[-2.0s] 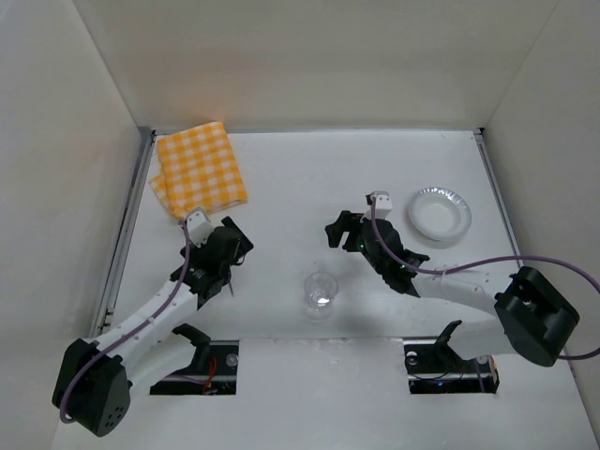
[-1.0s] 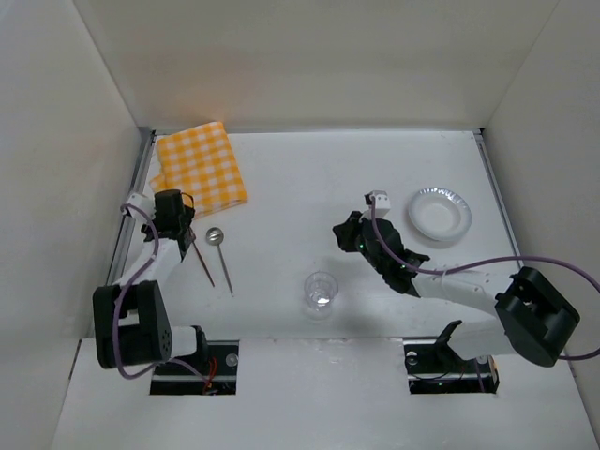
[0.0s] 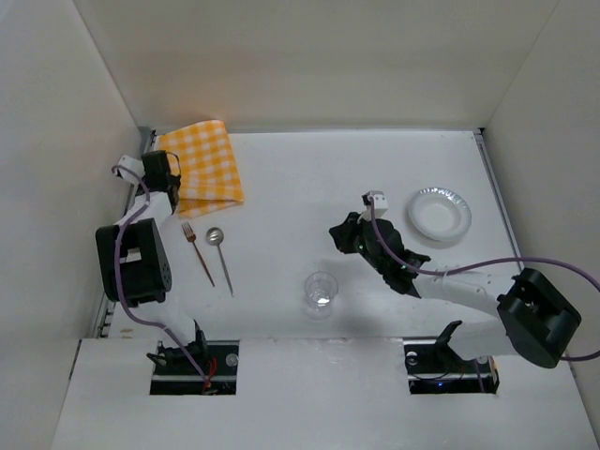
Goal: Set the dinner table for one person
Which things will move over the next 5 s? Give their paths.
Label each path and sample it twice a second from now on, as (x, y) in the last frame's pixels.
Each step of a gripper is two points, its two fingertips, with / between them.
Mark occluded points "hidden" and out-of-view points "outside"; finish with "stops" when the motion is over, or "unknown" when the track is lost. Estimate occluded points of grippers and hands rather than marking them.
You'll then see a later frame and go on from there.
orange checkered cloth: (200, 169) (232, 150) (267, 169) (277, 174) (278, 175) (293, 180) (321, 189) (317, 188) stops
robot's left gripper: (171, 183)/(171, 183) (302, 125)/(302, 125) (326, 160)/(341, 160) (239, 193)/(251, 185) (200, 207)/(208, 197) (216, 201)/(216, 201) (256, 185)/(257, 184) (230, 182)/(236, 177) (256, 234)/(260, 231) (256, 237)/(262, 232) (258, 224)/(259, 223)
robot's right gripper: (330, 229)/(333, 229) (344, 223)/(346, 224) (357, 217)/(371, 222) (349, 188)/(363, 200) (351, 179)/(354, 184) (373, 189)/(373, 189) (388, 219)/(390, 221) (383, 196)/(394, 215) (423, 189)/(434, 211) (446, 225)/(454, 250) (449, 227)/(450, 240)

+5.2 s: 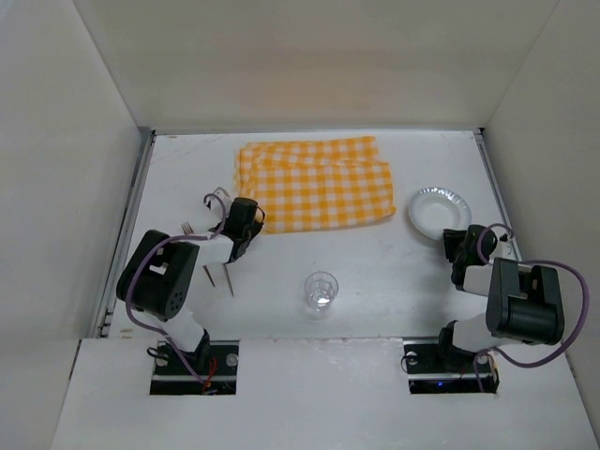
white plate: (439, 214) (417, 196) (393, 175) (326, 174) (316, 184) stops
clear drinking glass: (321, 292) (321, 292) (321, 292) (321, 292) (321, 292) (321, 292) (321, 292) (319, 289) (350, 170) (363, 145) (366, 145)
robot's left gripper: (254, 224)/(255, 223) (248, 208)/(261, 199) (238, 225)/(251, 218) (235, 224)/(248, 217) (235, 225)/(249, 218) (235, 225)/(248, 218) (235, 225)/(248, 218) (233, 226)/(247, 219) (232, 228)/(245, 221) stops
robot's right gripper: (447, 230)/(448, 237) (452, 230)/(453, 234) (410, 187)/(411, 190) (341, 177)/(343, 179) (333, 190)/(335, 193) (337, 184)/(353, 198) (331, 253)/(345, 250) (331, 279)/(334, 278) (366, 156)/(366, 157) (379, 139)/(380, 139) (379, 144)/(380, 145)

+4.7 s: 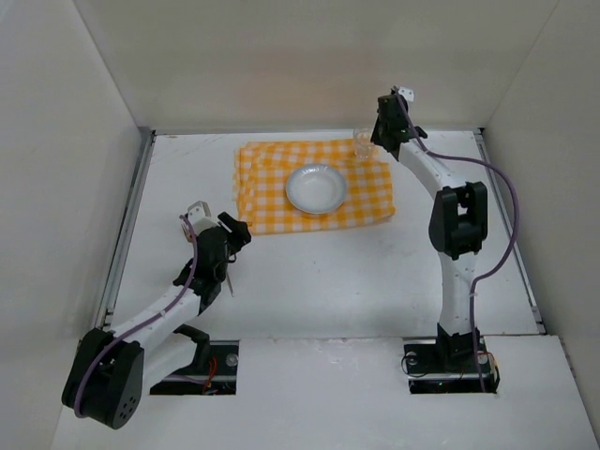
silver spoon: (221, 261) (221, 261) (221, 261) (221, 261) (222, 260) (227, 255) (290, 201) (347, 185) (357, 185) (354, 184) (352, 188)
robot's left gripper: (230, 231)/(243, 224) (229, 232)/(242, 224) (225, 230)/(232, 226) (214, 247)/(219, 243) (220, 267)/(226, 264) (226, 264)/(226, 264) (296, 202)/(296, 202) (351, 189)/(351, 189) (362, 187)/(363, 187) (359, 187)/(359, 187) (355, 190)/(357, 190)
robot's right gripper: (381, 136)/(382, 136) (374, 142)/(384, 145) (388, 137)/(407, 145) (357, 229)/(360, 229) (358, 241)/(364, 242) (357, 235)/(370, 236) (395, 220)/(409, 227) (400, 224)/(413, 232) stops

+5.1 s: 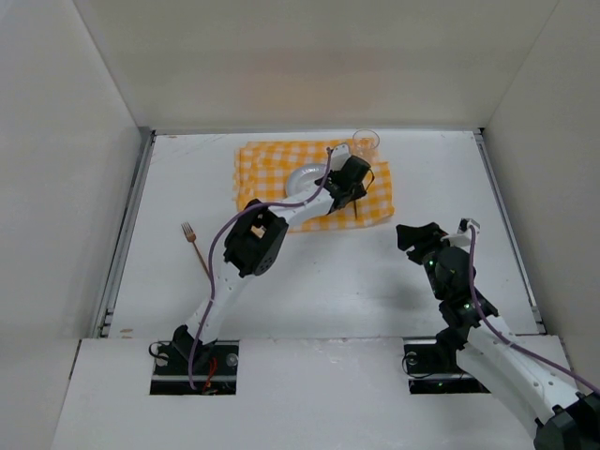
copper fork: (198, 253) (198, 253) (198, 253) (198, 253) (199, 252) (210, 234) (236, 200) (268, 181) (271, 184) stops
robot's left gripper: (355, 190)/(360, 189) (347, 193)/(354, 192) (210, 246)/(220, 239) (203, 267)/(209, 261) (204, 264)/(208, 261) (204, 260)/(205, 259) (254, 187)/(255, 187) (273, 188)/(274, 188) (274, 193)/(274, 193) (259, 191)/(275, 188) (224, 214)/(254, 202)
robot's right gripper: (399, 225)/(412, 233) (402, 230)/(406, 232) (393, 234)/(398, 237) (389, 236)/(395, 239) (388, 236)/(394, 239) (389, 236)/(395, 238) (389, 236)/(396, 239) (389, 236)/(395, 239) (389, 236)/(395, 239) (388, 235)/(396, 239) (384, 234)/(401, 241)

